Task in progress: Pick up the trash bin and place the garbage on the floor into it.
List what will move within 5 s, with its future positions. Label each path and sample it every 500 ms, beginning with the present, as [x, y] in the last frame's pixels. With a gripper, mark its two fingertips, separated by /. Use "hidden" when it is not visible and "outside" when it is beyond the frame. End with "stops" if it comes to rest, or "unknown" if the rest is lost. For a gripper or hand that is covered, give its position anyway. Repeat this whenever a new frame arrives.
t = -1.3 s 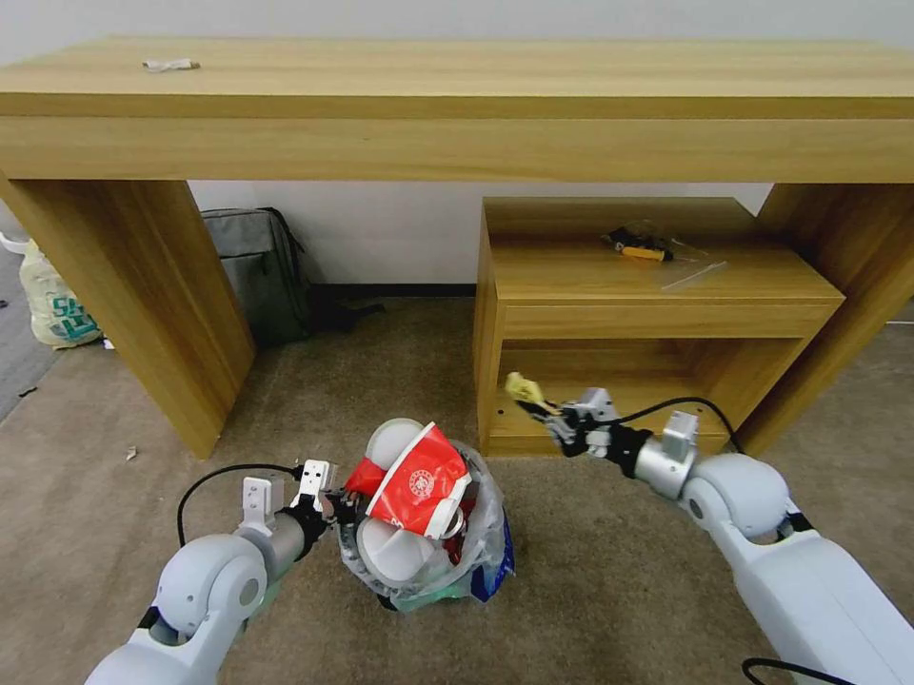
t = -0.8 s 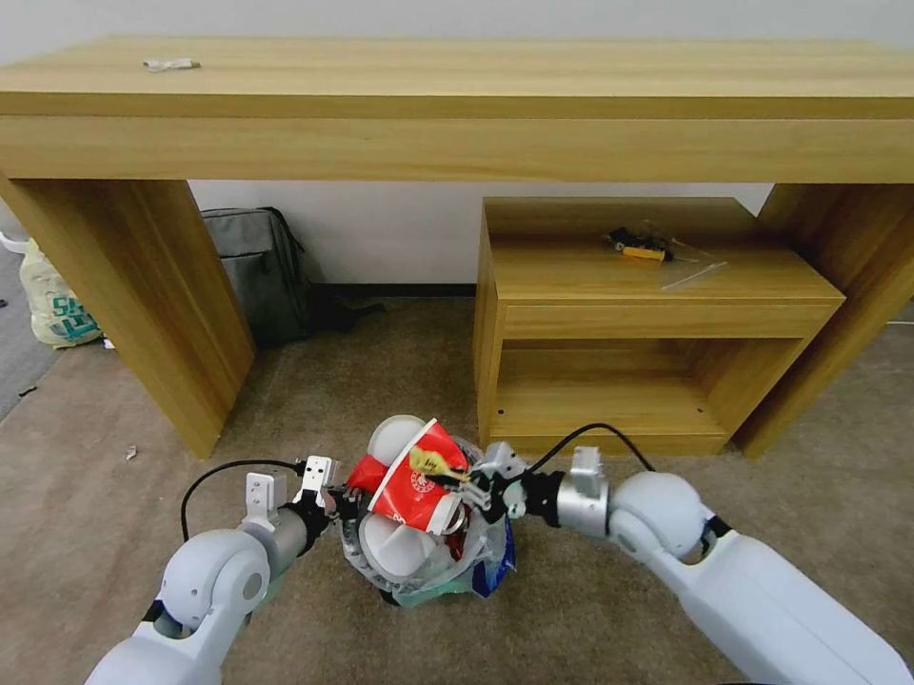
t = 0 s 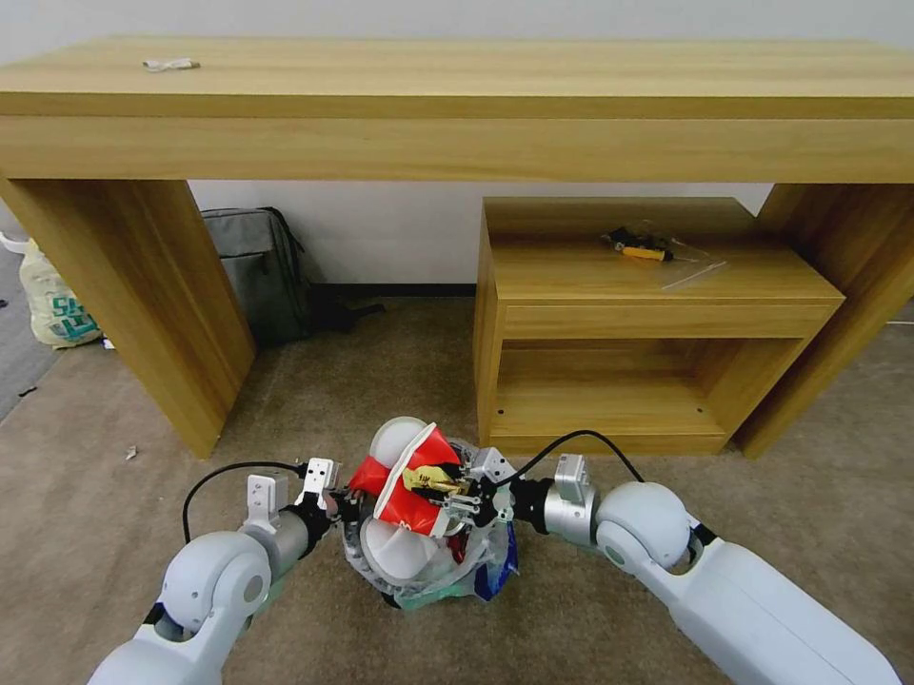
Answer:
black trash bin with plastic liner: [428, 524] [423, 524] [417, 525] [411, 525] [391, 517] [371, 509] [358, 504] stops
crumpled yellow wrapper: [427, 481] [429, 502] [431, 524] [433, 545] [411, 536] [390, 526] [377, 521] [376, 520] [378, 503] stops
robot's left gripper: [373, 485]/[373, 485] [371, 485]/[371, 485] [369, 488]/[369, 488] [357, 486]/[357, 486] [339, 486]/[339, 486] [311, 474]/[312, 474] [299, 481]/[299, 481] [302, 484]/[303, 484] [296, 484]/[305, 484] [278, 487]/[318, 484] [265, 489]/[318, 485]
robot's right gripper: [430, 471]/[418, 493] [460, 434]/[428, 486] [491, 407]/[453, 456] [571, 370]/[519, 399] [673, 416]/[611, 437] [677, 470]/[615, 486] [673, 463]/[612, 479] [663, 457]/[603, 472] [658, 457]/[598, 472] stops

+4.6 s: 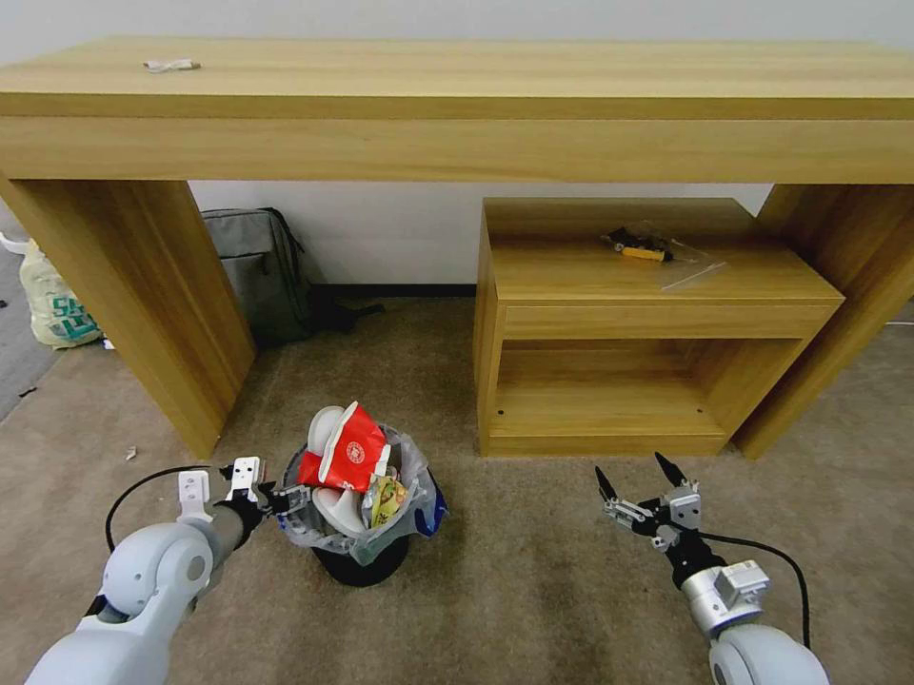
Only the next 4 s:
robot's left gripper: [274, 488]/[318, 485] [264, 490]/[317, 486] [254, 492]/[308, 488] [244, 492]/[300, 488] [229, 489]/[287, 485] [198, 450]/[262, 451] [162, 477]/[237, 475] [170, 506]/[248, 498] [170, 503]/[248, 496]
robot's right gripper: [657, 456]/[598, 471] [654, 455]/[595, 469] [646, 454]/[587, 468] [644, 449]/[585, 464] [650, 444]/[590, 458] [670, 438]/[605, 449] [702, 458]/[625, 463] [706, 494]/[622, 499] [711, 493]/[626, 498]

